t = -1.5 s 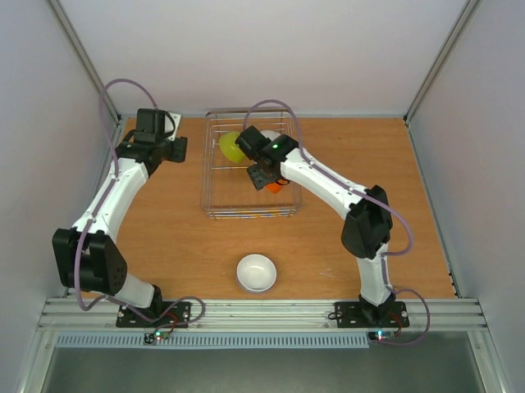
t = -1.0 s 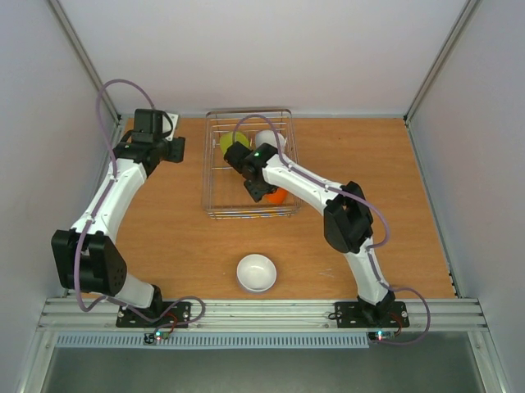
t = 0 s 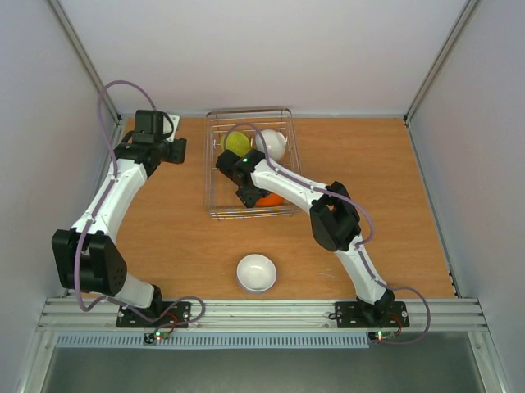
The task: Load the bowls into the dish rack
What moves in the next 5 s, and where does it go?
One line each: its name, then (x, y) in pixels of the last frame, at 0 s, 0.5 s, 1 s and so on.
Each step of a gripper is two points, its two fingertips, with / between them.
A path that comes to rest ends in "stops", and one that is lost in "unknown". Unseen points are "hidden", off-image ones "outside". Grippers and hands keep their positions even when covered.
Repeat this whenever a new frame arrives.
white bowl: (256, 273) (256, 273) (256, 273) (256, 273) (256, 273) (256, 273) (256, 273) (256, 273) (253, 275) (250, 278) (249, 255)
robot's left gripper: (167, 141)/(186, 145) (175, 142)/(192, 146) (205, 156)/(214, 165) (238, 228)/(242, 241) (243, 244)/(246, 257) (245, 245)/(249, 257) (249, 252)/(252, 264) (249, 256)/(251, 264) (250, 260)/(251, 262) (251, 262)/(251, 262) (249, 240)/(249, 240)
robot's right gripper: (251, 194)/(272, 179) (248, 182)/(273, 169) (268, 197)/(294, 186) (284, 206)/(310, 199) (290, 208)/(315, 203) stops

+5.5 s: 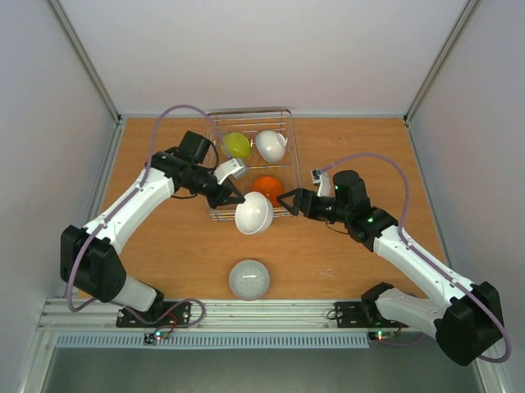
white bowl: (253, 213) (257, 209) (260, 206) (263, 206) (265, 203) (263, 188) (252, 184) (240, 185) (228, 185) (225, 187) (223, 190)
robot's left gripper: (247, 199)/(247, 199) (251, 194)/(251, 194) (252, 193)/(252, 193) (252, 192)/(252, 192) (250, 188)/(253, 194) (233, 172)/(243, 180) (170, 147)/(184, 150) (160, 146)/(175, 148) stops
robot's right gripper: (278, 192)/(294, 197) (266, 199)/(280, 200) (259, 208)/(275, 206) (263, 207)/(275, 205) (268, 205)/(281, 204) (261, 190)/(276, 186) (245, 179)/(261, 170) (235, 182)/(247, 170) (234, 187)/(242, 174) (231, 189)/(240, 173) (225, 198)/(238, 175)

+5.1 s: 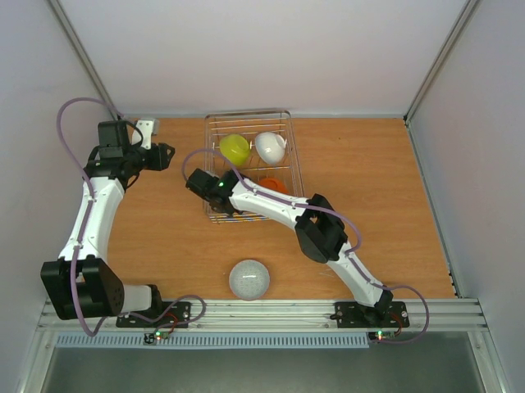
white bowl: (223, 191) (228, 200) (232, 203) (233, 204) (233, 204) (233, 204) (233, 204) (233, 204) (233, 204) (231, 203) (229, 198)
robot's right gripper: (225, 199)/(238, 176) (216, 207)/(231, 183) (222, 199)/(242, 175) (246, 179)/(246, 179) (251, 197)/(251, 197) (258, 209)/(258, 209) (272, 202)/(272, 202) (267, 203)/(267, 203) (252, 205)/(252, 205) (245, 204)/(245, 204) (237, 197)/(237, 197)

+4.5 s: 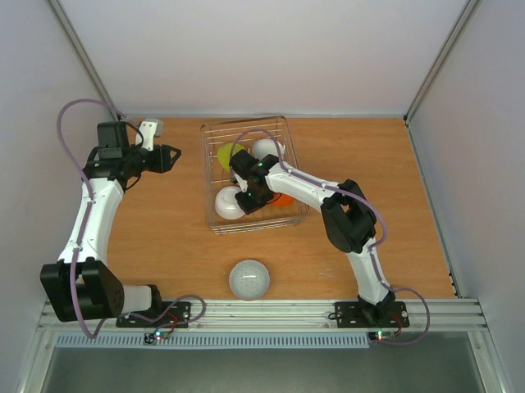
white bowl: (231, 203) (229, 198) (226, 194) stops
gray speckled bowl: (249, 280) (249, 280) (249, 280) (249, 280) (249, 280) (249, 280) (249, 280) (249, 280) (252, 273) (256, 259) (267, 237)
robot's left gripper: (169, 148)/(181, 150) (169, 148)/(181, 150) (168, 148)/(181, 150) (171, 149)/(183, 151) (181, 154)/(193, 157) (194, 158)/(204, 162) (194, 158)/(204, 163) (194, 158)/(204, 163) (195, 159)/(205, 164) (214, 172)/(223, 180) (237, 191)/(242, 202)
robot's right gripper: (245, 204)/(245, 204) (237, 197)/(237, 197) (235, 195)/(235, 195) (249, 179)/(255, 176) (262, 233)/(277, 224) (259, 257)/(270, 251) (258, 263)/(264, 260) (257, 267)/(260, 265) (258, 267)/(258, 267) (266, 243)/(266, 243) (281, 220)/(281, 220)

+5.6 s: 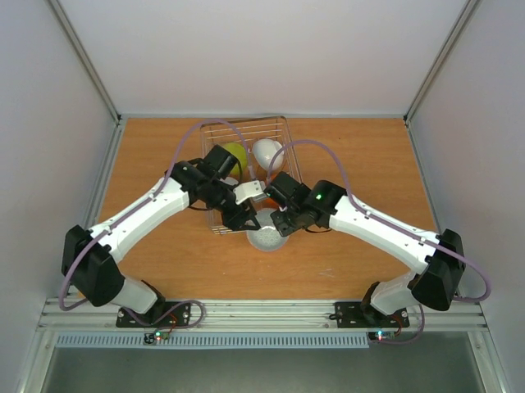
gray speckled bowl: (267, 229) (270, 227) (274, 231) (271, 230) (268, 227) (267, 224) (264, 226) (259, 227) (259, 224) stops
robot's left gripper: (260, 214)/(262, 227) (262, 213)/(264, 226) (260, 210)/(263, 224) (260, 211)/(263, 224) (261, 214)/(263, 221) (263, 212)/(264, 214) (262, 217)/(263, 218) (257, 209)/(257, 210) stops
robot's right gripper: (280, 214)/(280, 214) (282, 212)/(282, 212) (288, 215)/(288, 215) (286, 214)/(286, 214) (282, 212)/(282, 212) (282, 208)/(283, 208) (284, 205)/(290, 203) (277, 217)/(297, 210) (268, 223)/(286, 216) (268, 223)/(286, 216) (264, 225)/(279, 218)

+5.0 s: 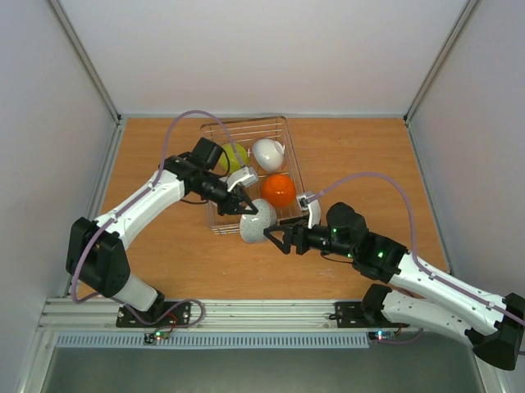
gray speckled bowl: (258, 221) (258, 221) (258, 220) (258, 219) (260, 219) (265, 219) (274, 211) (274, 197) (261, 191) (260, 194) (262, 200)
robot's left gripper: (259, 210)/(259, 210) (260, 209)/(260, 210) (259, 208)/(259, 209) (259, 208)/(259, 209) (260, 207)/(260, 208) (260, 200)/(262, 206) (255, 191)/(259, 200) (226, 166)/(235, 172) (205, 156)/(216, 161) (187, 150)/(199, 153) (187, 150)/(199, 153)
robot's right gripper: (264, 225)/(280, 218) (261, 226)/(276, 219) (261, 226)/(274, 221) (259, 228)/(271, 222) (261, 227)/(270, 223) (265, 232)/(277, 227) (264, 217)/(282, 209) (259, 209)/(278, 199) (248, 203)/(268, 192) stops

